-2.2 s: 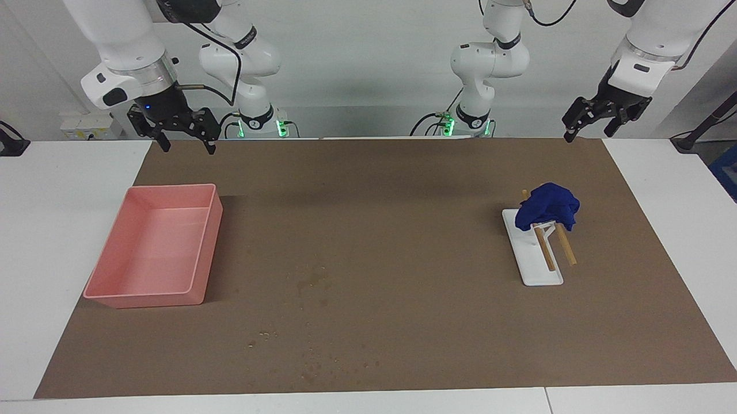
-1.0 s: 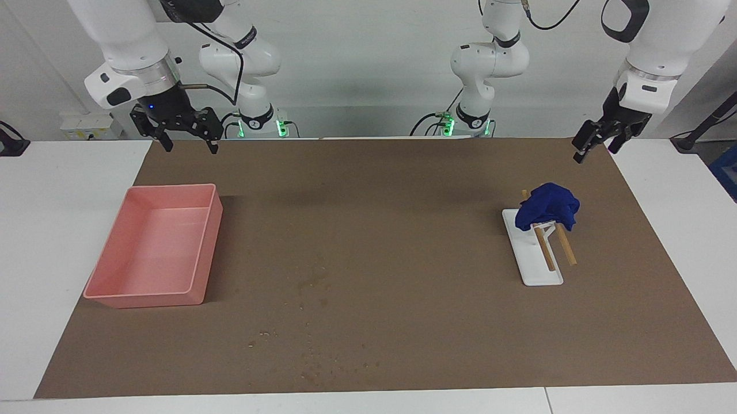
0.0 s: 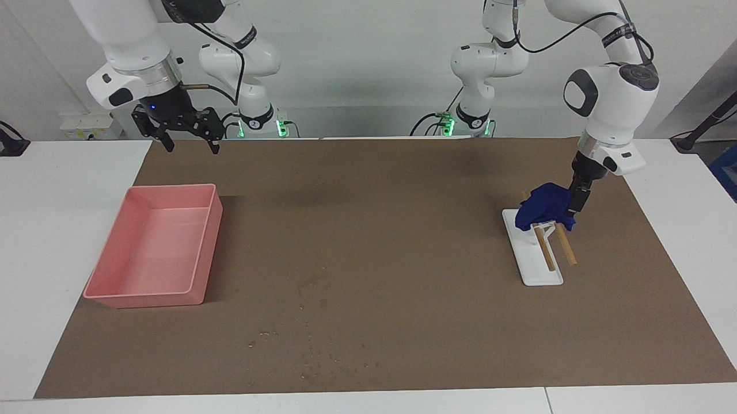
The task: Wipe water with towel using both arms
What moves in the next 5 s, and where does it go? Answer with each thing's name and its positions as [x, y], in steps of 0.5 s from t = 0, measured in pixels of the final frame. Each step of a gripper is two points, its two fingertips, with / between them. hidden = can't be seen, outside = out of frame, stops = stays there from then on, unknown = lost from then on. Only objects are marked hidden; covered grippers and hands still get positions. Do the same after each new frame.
blue towel: [547, 206] [545, 205] [536, 200] [488, 186] [401, 167] [334, 147] [317, 137] [313, 147] [301, 174] [290, 226] [283, 313]
robot's left gripper: [570, 215]/[573, 193] [566, 214]/[568, 202] [555, 204]/[556, 199] [520, 190]/[518, 185] [411, 167]/[409, 162] [349, 143]/[347, 139] [331, 132]/[329, 128] [332, 130]/[329, 125] [361, 132]/[350, 113] [465, 162]/[452, 139] [575, 173]/[565, 150]
robot's right gripper: [173, 148]/[215, 150] [173, 148]/[215, 150] [172, 146]/[215, 148] [181, 145]/[220, 152] [251, 133]/[270, 151] [299, 127]/[305, 151] [316, 129]/[319, 153] [318, 143]/[319, 149] [310, 156]/[310, 160] [287, 235]/[286, 238] [282, 322]/[282, 325]

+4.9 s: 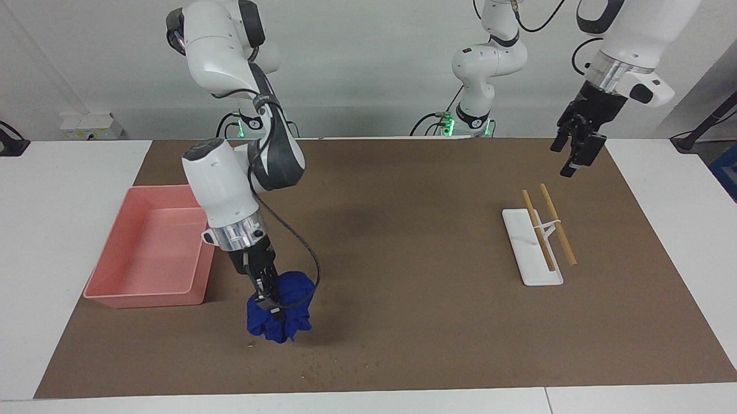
blue towel: [281, 307] [295, 353] [311, 358] [320, 355] [316, 334] [308, 282] [300, 233] [279, 219] [220, 219] [159, 220] [171, 220]
robot's left gripper: [567, 174]/[557, 151] [576, 165]/[585, 145] [582, 164]/[590, 144] [587, 161]/[611, 146] [583, 172]/[613, 160] [532, 188]/[564, 181] [524, 188]/[556, 182] [519, 197]/[552, 191] [511, 197]/[544, 191] stops
robot's right gripper: [281, 314]/[281, 318] [295, 361]/[296, 364] [314, 364]/[315, 367] [323, 361]/[325, 363] [318, 336]/[319, 338] [310, 283]/[311, 286] [302, 231]/[304, 234] [290, 222]/[292, 224] [223, 221]/[225, 223] [159, 221]/[162, 222] [167, 219]/[175, 222]

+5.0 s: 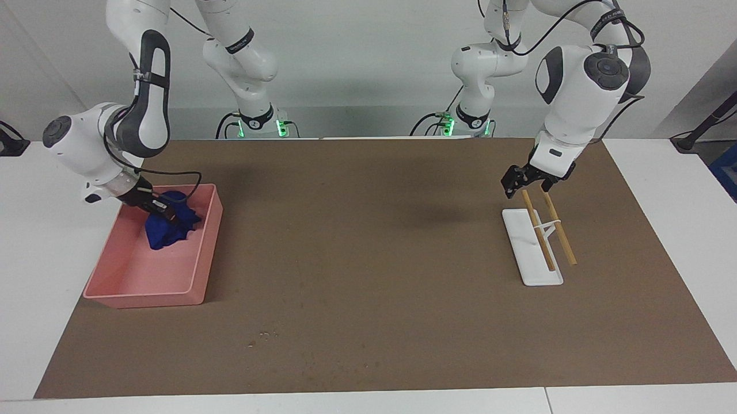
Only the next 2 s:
robot's left gripper: [511, 196]/[544, 190] [511, 196]/[544, 190] [512, 196]/[545, 189] [525, 178]/[560, 171] [539, 158]/[575, 149]
robot's right gripper: [167, 219]/[175, 222] [141, 215]/[174, 219] [159, 181]/[199, 184] [147, 145]/[190, 150] [151, 142]/[193, 146]

